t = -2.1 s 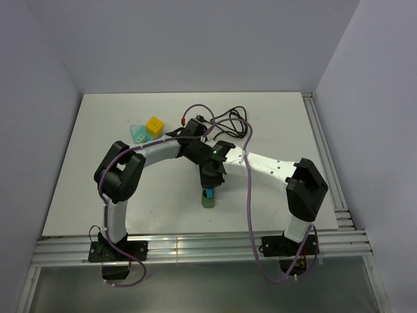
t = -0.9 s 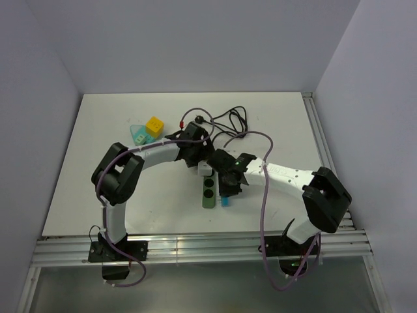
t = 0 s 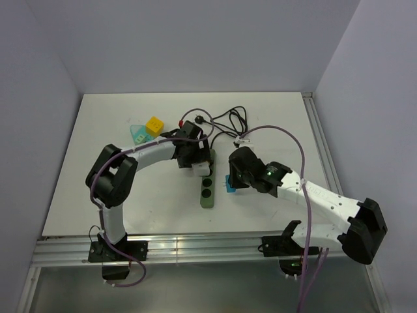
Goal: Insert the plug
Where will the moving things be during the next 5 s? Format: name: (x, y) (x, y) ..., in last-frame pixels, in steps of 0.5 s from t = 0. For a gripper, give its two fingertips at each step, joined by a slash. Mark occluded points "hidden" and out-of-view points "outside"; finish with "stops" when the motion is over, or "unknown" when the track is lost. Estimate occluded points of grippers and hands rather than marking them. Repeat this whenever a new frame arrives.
blue plug: (231, 183) (225, 180) (220, 179) (215, 179) (210, 179) (209, 181) (208, 184) stops
robot's left gripper: (192, 166)/(211, 160) (179, 151)/(199, 147) (190, 167)/(204, 169) (199, 172)/(207, 177) (204, 180)/(204, 180) (201, 181)/(201, 181) (200, 183)/(200, 183) stops
robot's right gripper: (230, 181)/(234, 180) (228, 174)/(232, 174) (214, 175)/(217, 174) (208, 177)/(211, 176) (210, 175)/(213, 174) (208, 176)/(210, 175) (202, 175)/(204, 173) (202, 180)/(205, 176) (206, 184)/(208, 182) (206, 186)/(206, 184) (205, 186)/(205, 184)

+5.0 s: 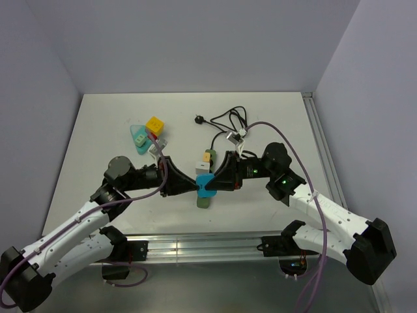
blue plug: (206, 185) (206, 181) (209, 176) (211, 171) (214, 168) (216, 169) (214, 169) (206, 168) hidden hidden hidden
teal triangular socket with yellow cube adapter: (146, 134) (146, 134) (146, 134) (146, 134) (149, 138) (158, 147) (167, 154) (174, 161) stops
robot's left gripper: (198, 185)/(198, 186) (187, 165)/(192, 176) (152, 143)/(168, 132) (134, 119)/(151, 106) (141, 125)/(156, 115) (156, 131)/(172, 126) (177, 150)/(193, 150) (162, 143)/(181, 138) (153, 144)/(170, 136) (162, 147)/(177, 140) (171, 144)/(185, 137)
robot's right gripper: (205, 186)/(205, 184) (205, 181)/(205, 180) (210, 168)/(211, 167) (211, 168)/(213, 167) (212, 168)/(214, 167) (214, 169)/(216, 168) (216, 171)/(219, 169) (205, 176)/(207, 173) (191, 168)/(192, 164) (192, 169)/(193, 165) (190, 163)/(191, 159)

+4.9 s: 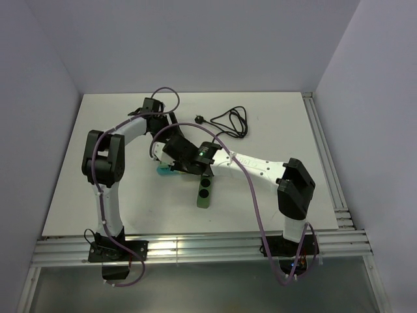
robot's left gripper: (170, 144)/(184, 137) (178, 143)/(190, 135) (171, 143)/(181, 133) (170, 145)/(180, 135) (170, 145)/(180, 135) (170, 145)/(180, 135) (170, 145)/(180, 135) (172, 145)/(182, 136) (180, 147)/(191, 138) (182, 146)/(193, 139) (197, 151)/(207, 146)
robot's right gripper: (191, 164)/(192, 160) (186, 162)/(187, 159) (187, 163)/(188, 159) (188, 164)/(188, 160) (188, 164)/(188, 160) (187, 164)/(187, 160) (186, 163)/(187, 159) (183, 168)/(183, 164) (177, 176)/(177, 173) (181, 171)/(181, 168) (183, 173)/(184, 169)

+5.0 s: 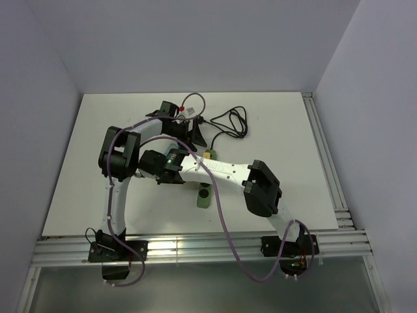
blue plug: hidden hidden hidden (225, 149) (224, 149) (225, 149) (223, 153) (225, 157) (240, 151) (252, 147) (247, 154)
green power strip with adapters: (207, 179) (207, 179) (207, 179) (207, 179) (207, 179) (207, 179) (207, 179) (207, 178) (219, 173) (247, 159) (247, 159)
teal triangular socket with yellow cube adapter: (171, 160) (170, 160) (170, 161) (169, 162) (169, 162) (168, 160) (174, 174) (179, 190) hidden (229, 179) (217, 190)
robot's left gripper: (197, 151)/(207, 146) (197, 153)/(207, 148) (165, 132)/(182, 123) (175, 153)/(194, 143) (170, 156)/(189, 145) (172, 157)/(184, 150) (168, 172)/(183, 169) (181, 190)/(194, 196) (202, 186)/(211, 196) (227, 176)/(233, 187) (212, 184)/(219, 198)
robot's right gripper: (184, 174)/(184, 170) (185, 176)/(186, 173) (202, 156)/(205, 152) (222, 150)/(226, 148) (223, 152)/(226, 150) (223, 150)/(226, 148) (223, 151)/(226, 149) (221, 160)/(225, 158) (237, 152)/(240, 152) (247, 148)/(250, 148) (244, 154)/(248, 154)

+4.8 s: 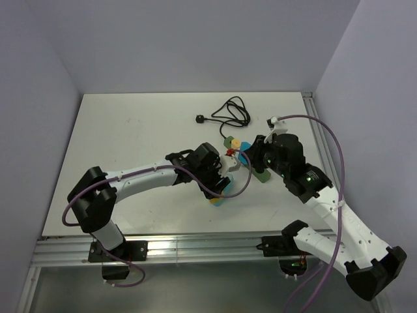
blue plug: (246, 153) (249, 155) (232, 162) (223, 168) (221, 171) (219, 171) (219, 171) (220, 168) (225, 169) (229, 169) (238, 175)
robot's left gripper: (214, 184)/(220, 196) (210, 174)/(219, 193) (195, 151)/(207, 165) (206, 149)/(209, 165) (214, 157)/(210, 173) (217, 169)/(217, 172) (216, 169)/(216, 172) (216, 166)/(216, 169) (207, 158)/(212, 171) (193, 160)/(203, 170) (194, 179)/(211, 188)
robot's right gripper: (243, 152)/(247, 152) (247, 155)/(250, 155) (229, 162)/(232, 161) (219, 173)/(219, 171) (218, 174)/(218, 172) (218, 172)/(218, 170) (217, 170)/(218, 169) (218, 168)/(219, 167) (221, 165)/(222, 164) (227, 167)/(230, 167) (237, 180)/(240, 180)

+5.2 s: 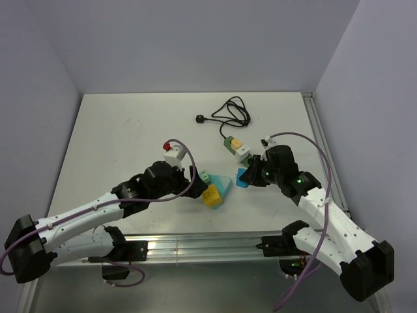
blue plug: (242, 178) (247, 174) (246, 173) (239, 181) (229, 192) (220, 200) (215, 202) (209, 204) (205, 205) stops
teal triangular socket with yellow cube adapter: (215, 191) (214, 193) (196, 198) stops
robot's left gripper: (189, 181)/(207, 185) (215, 184)/(237, 182) (187, 184)/(211, 178) (173, 190)/(195, 184) (170, 197)/(191, 190) (165, 197)/(184, 187) (163, 198)/(183, 188) (166, 198)/(185, 189) (168, 198)/(186, 189) stops
robot's right gripper: (241, 178)/(244, 178) (245, 174)/(248, 174) (245, 173)/(247, 173) (237, 181)/(239, 181) (225, 197)/(226, 195) (217, 202)/(219, 200) (210, 212)/(211, 208) (206, 209)/(207, 206) stops

